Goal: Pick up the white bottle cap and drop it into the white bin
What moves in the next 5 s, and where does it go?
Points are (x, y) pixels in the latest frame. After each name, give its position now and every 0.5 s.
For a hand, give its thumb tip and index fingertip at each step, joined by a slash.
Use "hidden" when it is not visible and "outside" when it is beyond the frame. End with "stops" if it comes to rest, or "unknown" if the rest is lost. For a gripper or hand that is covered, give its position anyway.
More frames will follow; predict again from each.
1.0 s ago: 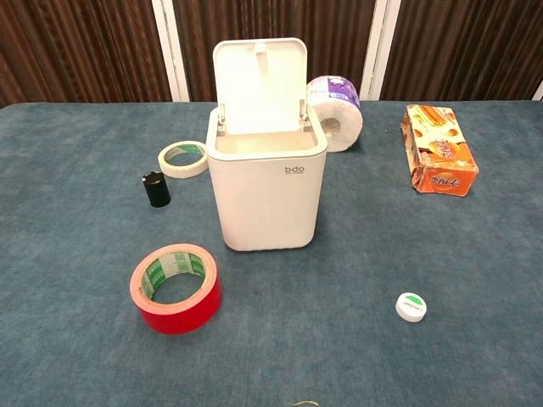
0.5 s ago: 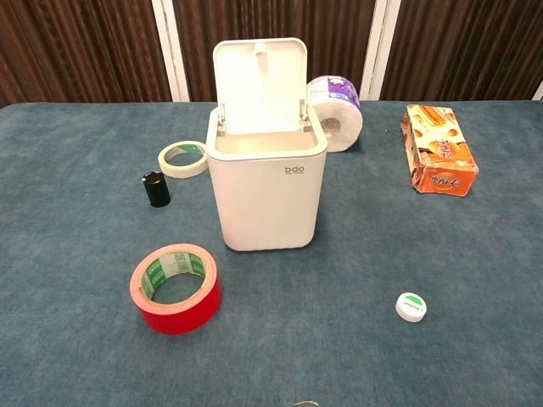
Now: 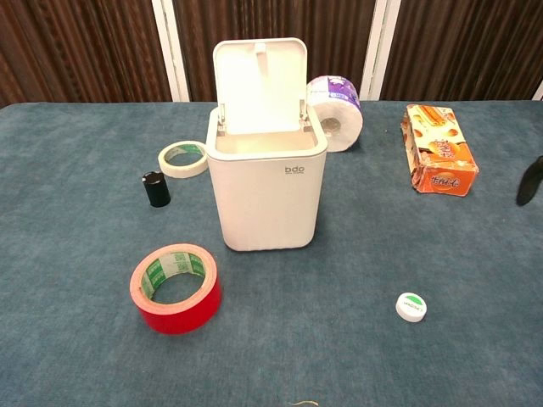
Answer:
white bottle cap: (411, 307) (411, 307) (411, 307) (411, 307) (410, 306) (410, 303) (413, 301) (415, 218) (376, 113) (303, 103) hidden
robot hand: (541, 252)/(521, 202) (485, 281)/(454, 246) (448, 297)/(417, 265) (426, 313)/(395, 283) (416, 322)/(385, 294) (418, 318)/(389, 289) (421, 315)/(404, 293) (421, 235)/(405, 204) (379, 131)/(367, 96) (305, 123)/(290, 85) (368, 135)/(336, 65)

